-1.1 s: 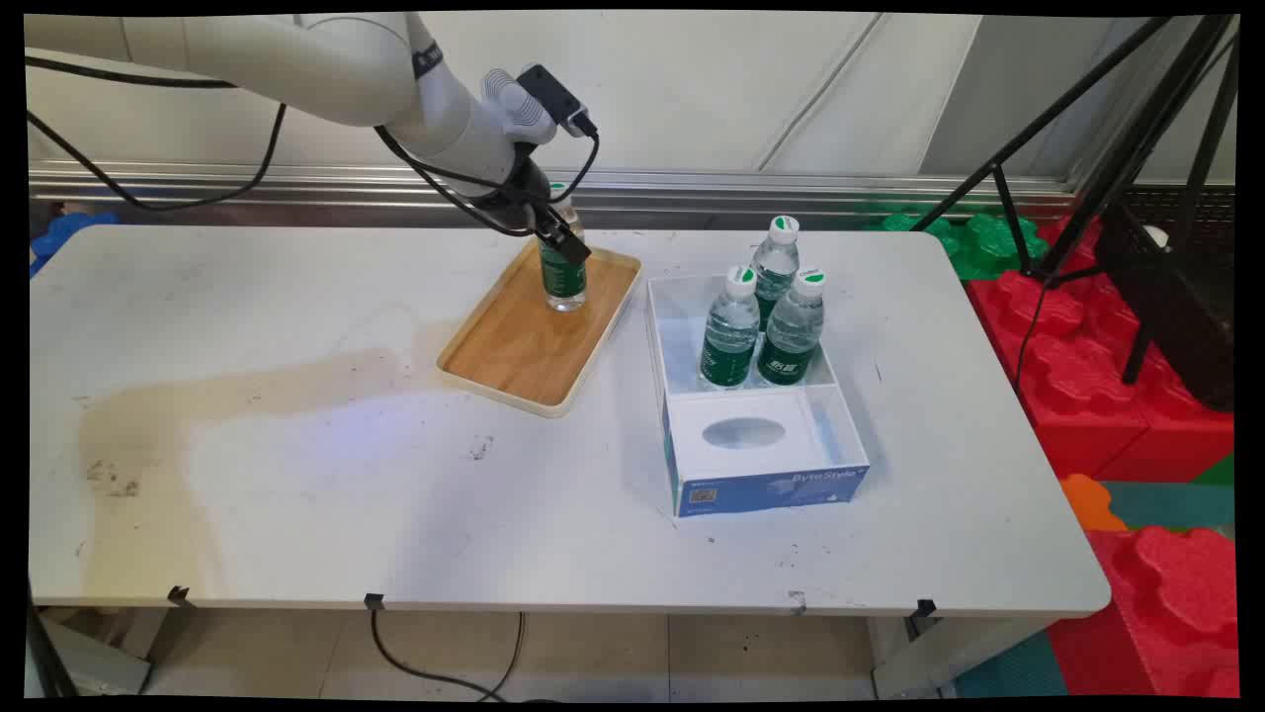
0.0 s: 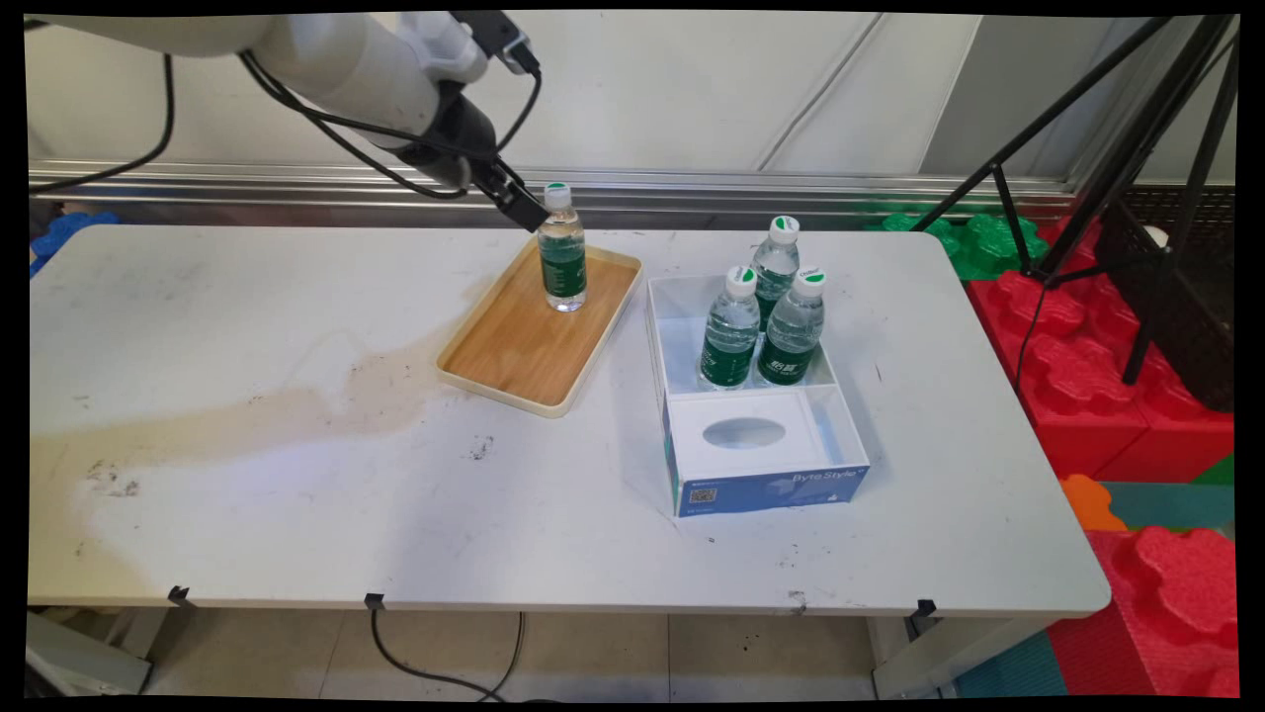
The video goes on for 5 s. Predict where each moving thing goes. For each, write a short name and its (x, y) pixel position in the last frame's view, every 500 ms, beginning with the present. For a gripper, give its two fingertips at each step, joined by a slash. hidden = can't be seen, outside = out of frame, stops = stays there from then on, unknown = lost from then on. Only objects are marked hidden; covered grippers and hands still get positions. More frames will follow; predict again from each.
water bottle with green label: (731, 330) (731, 330) (731, 330) (731, 330) (731, 330) (731, 330) (731, 330) (727, 316) (701, 278) (636, 240) (572, 229)
black robot gripper: (538, 223)/(538, 200) (548, 231)/(549, 208) (597, 257)/(593, 231) (652, 285)/(647, 254) (707, 314)/(701, 276) (744, 334)/(739, 294) (746, 337)/(744, 302) (740, 326)/(738, 292) (712, 287)/(709, 253) (644, 247)/(641, 213) (576, 236)/(576, 203)

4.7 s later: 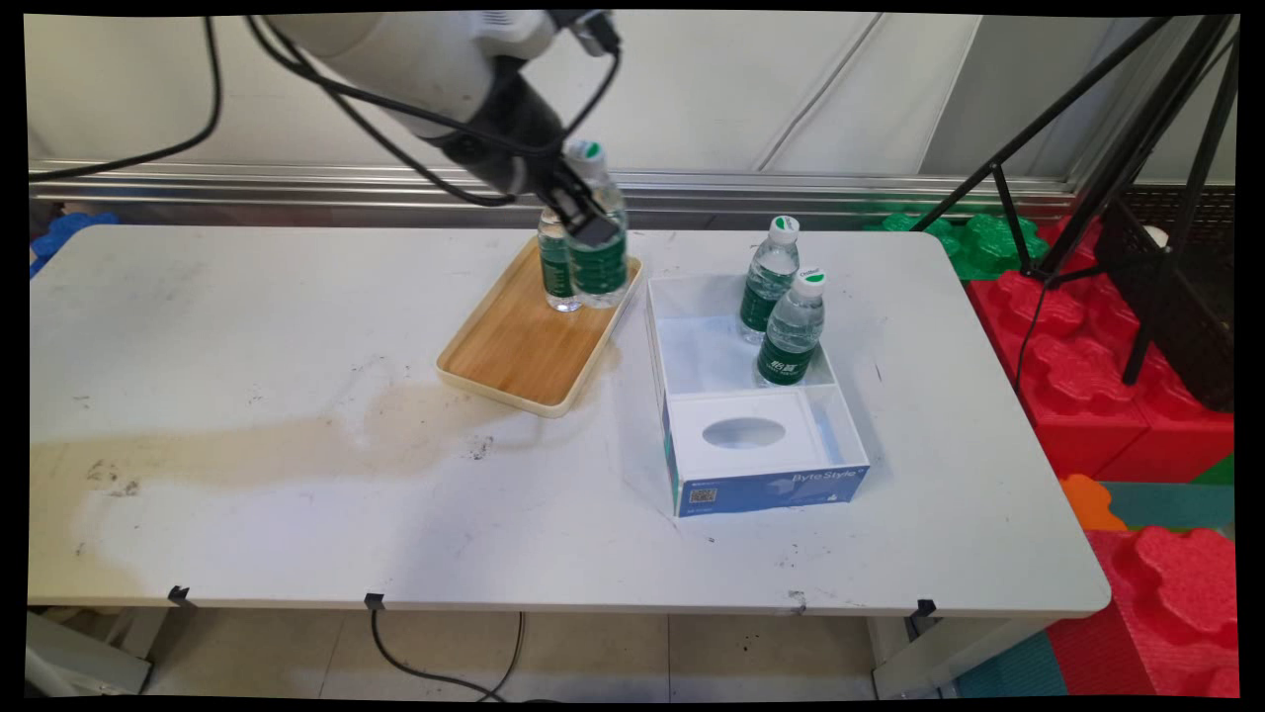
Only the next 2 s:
water bottle with green label: (595, 229) (552, 229) (556, 242) (564, 264) (573, 287)
black robot gripper: (599, 237)/(599, 204) (556, 236)/(556, 202) (563, 246)/(561, 214) (571, 265)/(571, 235) (581, 287)/(579, 257)

